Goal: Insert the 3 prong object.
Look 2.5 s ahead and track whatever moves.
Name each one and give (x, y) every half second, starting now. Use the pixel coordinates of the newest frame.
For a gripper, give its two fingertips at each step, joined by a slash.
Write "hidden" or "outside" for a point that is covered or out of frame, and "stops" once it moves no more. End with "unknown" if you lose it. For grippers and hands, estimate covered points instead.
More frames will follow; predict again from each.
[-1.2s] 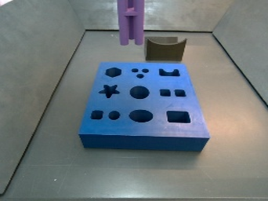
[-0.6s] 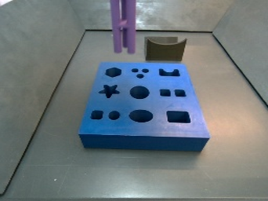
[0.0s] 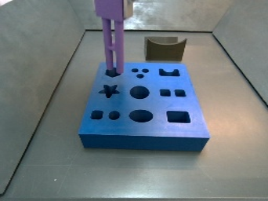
purple three-prong peg: (113, 29) (124, 30) (136, 33) (139, 37) (139, 40) (140, 43)
robot gripper: (99, 12)/(128, 17) (114, 16)/(138, 23) (129, 20)/(147, 28) (132, 25)/(148, 33) (132, 30)/(148, 38) (133, 35)/(148, 43)

